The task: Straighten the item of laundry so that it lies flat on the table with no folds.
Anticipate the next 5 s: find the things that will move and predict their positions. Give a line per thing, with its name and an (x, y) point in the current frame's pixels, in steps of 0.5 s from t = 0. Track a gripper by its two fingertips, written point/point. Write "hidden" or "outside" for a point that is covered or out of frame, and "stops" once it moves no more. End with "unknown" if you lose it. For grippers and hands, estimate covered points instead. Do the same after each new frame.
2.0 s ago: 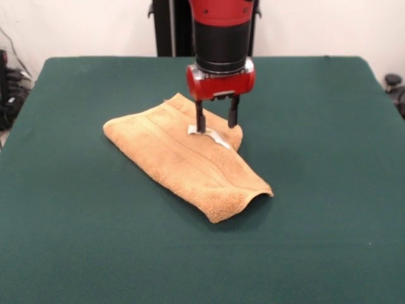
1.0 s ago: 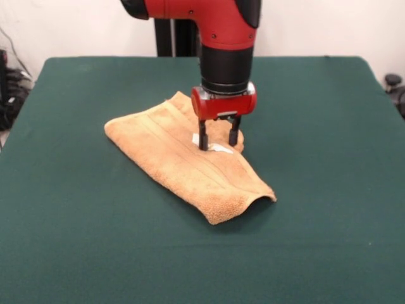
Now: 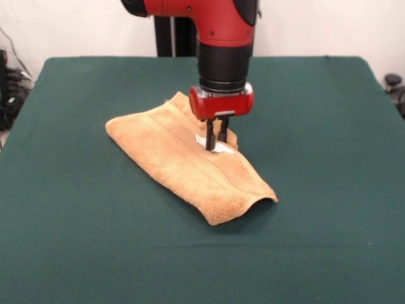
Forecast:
orange towel: (190, 158) (190, 158) (189, 159) (182, 158) (168, 156) (160, 152) (157, 150) (159, 152) (166, 155) stops
gripper: (219, 150)/(217, 150) (218, 151)/(217, 151) (218, 150)/(217, 151) (212, 150)/(211, 150) (195, 140)/(194, 140) (178, 124)/(177, 124) (173, 122)/(172, 122) (174, 122)/(173, 122) (185, 114)/(161, 114) (184, 89)/(160, 89) (185, 93)/(160, 93)

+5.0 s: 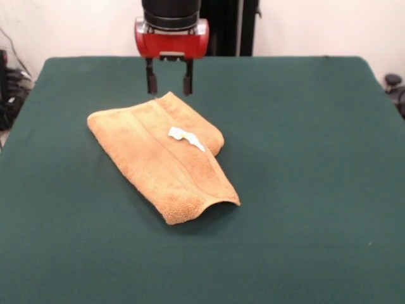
gripper: (186, 93)/(160, 92) (184, 99)/(158, 99) (184, 103)/(158, 102) (196, 123)/(172, 123) (204, 138)/(182, 138) (203, 139)/(182, 139) (203, 139)/(181, 139) (200, 140)/(184, 139) (193, 140)/(188, 140) (198, 141)/(177, 140) (198, 141)/(177, 140)

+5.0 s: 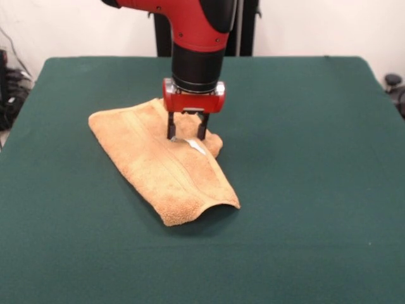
orange towel: (165, 157) (165, 157) (165, 157) (165, 157) (159, 158) (146, 155) (141, 151) (140, 151) (139, 145) (133, 132) (127, 127)
gripper: (198, 141)/(177, 140) (198, 141)/(176, 140) (187, 140)/(187, 140) (187, 140)/(187, 140) (181, 139)/(181, 139) (163, 124)/(163, 124) (152, 115)/(151, 115) (150, 116)/(150, 116) (150, 111)/(150, 111) (142, 90)/(142, 90) (131, 83)/(130, 83)

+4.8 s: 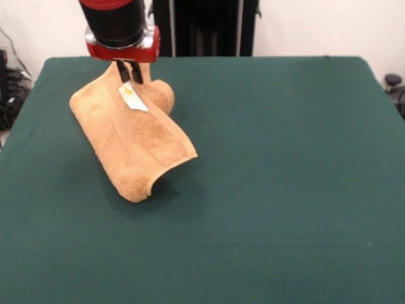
orange towel: (128, 127) (125, 127) (124, 129) (126, 119) (124, 112) (115, 110) (111, 120) (102, 153) (128, 168) (206, 169) (243, 169)
gripper: (136, 84)/(136, 84) (128, 83)/(127, 82) (127, 85)/(127, 85) (126, 76)/(126, 76) (119, 57)/(118, 57) (110, 53)/(109, 53) (108, 59)/(108, 59) (97, 99)/(96, 99) (140, 112)/(140, 112) (219, 114)/(218, 114) (260, 114)/(259, 114)

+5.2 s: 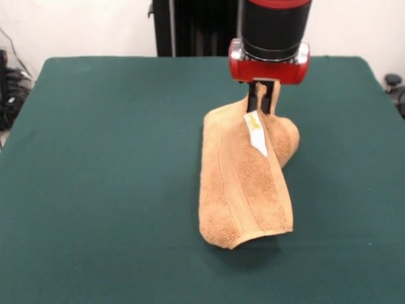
orange towel: (248, 170) (251, 170) (251, 142) (261, 128) (263, 137) (268, 166) (267, 188) (250, 187) (239, 179) (233, 178) (228, 179)
gripper: (260, 114)/(260, 114) (260, 112)/(259, 111) (258, 84)/(258, 84) (266, 65)/(265, 65) (269, 70)/(269, 70) (275, 95)/(275, 95) (277, 123)/(277, 123) (254, 132)/(253, 132) (234, 135)/(234, 134) (226, 134)/(226, 134) (215, 133)/(214, 133)

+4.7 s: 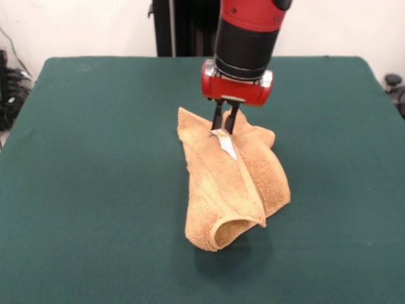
orange towel: (232, 178) (226, 179) (221, 177) (215, 183) (213, 187) stops
gripper: (222, 134)/(221, 133) (211, 133)/(211, 133) (206, 127)/(206, 127) (203, 123)/(195, 121) (211, 122)/(185, 116) (210, 121)/(185, 115) (190, 117)/(164, 111) (175, 119)/(149, 112) (183, 137)/(158, 133) (195, 148)/(171, 145) (200, 161)/(178, 160)

